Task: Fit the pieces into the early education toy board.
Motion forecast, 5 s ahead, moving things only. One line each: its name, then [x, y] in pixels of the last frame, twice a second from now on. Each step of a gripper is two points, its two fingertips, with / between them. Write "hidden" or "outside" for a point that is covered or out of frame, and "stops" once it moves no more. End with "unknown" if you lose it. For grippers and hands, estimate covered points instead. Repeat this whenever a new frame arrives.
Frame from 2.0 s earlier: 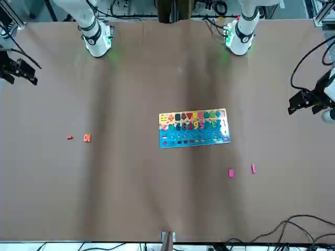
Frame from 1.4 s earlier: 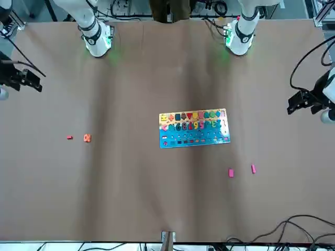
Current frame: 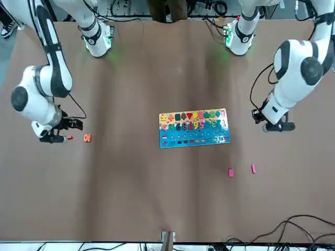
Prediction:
blue wooden puzzle board: [194, 129] [194, 129] [194, 129] [194, 129] [194, 129] [194, 129] [192, 130] [185, 131] [179, 132] [172, 132] [167, 133]
left gripper: [81, 130]/[82, 126] [85, 137]/[87, 133] [88, 141]/[90, 136] [88, 142]/[90, 135] [88, 142]/[90, 135] [88, 142]/[90, 135] [88, 141]/[89, 136] [87, 141]/[88, 136] [88, 141]/[89, 136] stops
right gripper: [255, 120]/[257, 124] [240, 126]/[243, 130] [234, 122]/[237, 127] [232, 120]/[234, 124] [229, 121]/[231, 125] [227, 121]/[229, 125] [224, 123]/[226, 127] [217, 125]/[219, 129] [210, 126]/[212, 130] [203, 126]/[205, 130] [197, 127]/[199, 131]

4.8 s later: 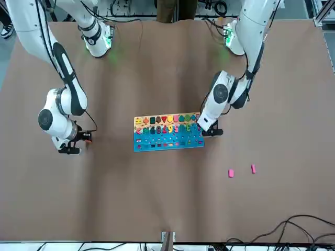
blue wooden puzzle board: [169, 132] [164, 134] [159, 135] [155, 136] [151, 136] [149, 136] [147, 136] [146, 136] stops
orange number ten piece: [88, 139] [92, 138] [96, 137] [105, 131] [112, 126] [116, 126] [116, 128] [116, 130] [116, 131] [117, 133] [118, 134]
left gripper: [88, 141]/[90, 136] [93, 140]/[94, 136] [97, 139]/[98, 135] [106, 133]/[107, 129] [112, 127]/[113, 123] [117, 128]/[118, 124] [117, 129]/[118, 125] [117, 131]/[118, 127] [116, 132]/[117, 128] [117, 134]/[118, 130] [118, 135]/[120, 131]
right gripper: [199, 127]/[201, 131] [194, 128]/[196, 133] [190, 130]/[192, 135] [185, 132]/[187, 136] [181, 133]/[183, 137] [179, 132]/[181, 137] [178, 131]/[180, 135] [176, 129]/[178, 133] [174, 127]/[176, 131] [196, 133]/[198, 137] [218, 139]/[221, 144]

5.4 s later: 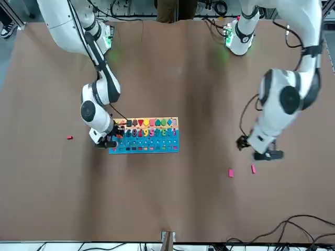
right gripper: [238, 145]/[240, 151] [242, 153]/[246, 157] [247, 160]/[251, 163] [249, 164]/[254, 166] [250, 166]/[255, 167] [250, 167]/[256, 168] stops

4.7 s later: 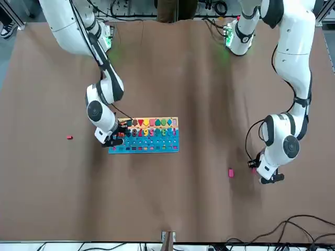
left gripper: [124, 136]/[125, 130] [123, 134]/[124, 130] [121, 134]/[122, 129] [104, 134]/[105, 130] [86, 135]/[87, 130] [74, 136]/[76, 132] [71, 139]/[72, 135] stops
right gripper: [251, 168]/[255, 167] [252, 168]/[256, 168] [252, 163]/[256, 162] [227, 148]/[231, 148] [202, 134]/[206, 134] [183, 123]/[187, 123] [173, 120]/[177, 120] [169, 121]/[172, 121] [168, 125]/[171, 125] [167, 128]/[171, 128] [167, 130]/[171, 130]

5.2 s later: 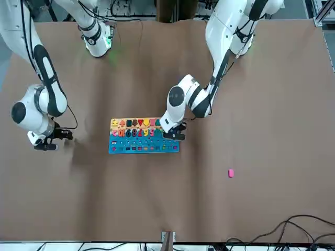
left gripper: [70, 140]/[71, 135] [70, 140]/[71, 136] [70, 139]/[71, 136] [69, 139]/[70, 136] [69, 140]/[69, 137] [68, 141]/[69, 138] [79, 142]/[79, 139] [91, 143]/[92, 140] [106, 141]/[106, 138] [111, 143]/[111, 140] [113, 143]/[113, 140]

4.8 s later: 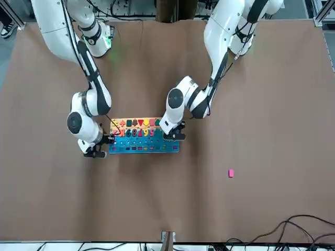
left gripper: [112, 143]/[113, 140] [114, 143]/[114, 140] [114, 143]/[114, 140] [114, 143]/[114, 140] [114, 143]/[115, 140] [115, 144]/[115, 140] [115, 144]/[116, 140] [114, 144]/[114, 139] [87, 135]/[88, 129] [60, 109]/[61, 104] [51, 96]/[52, 92]

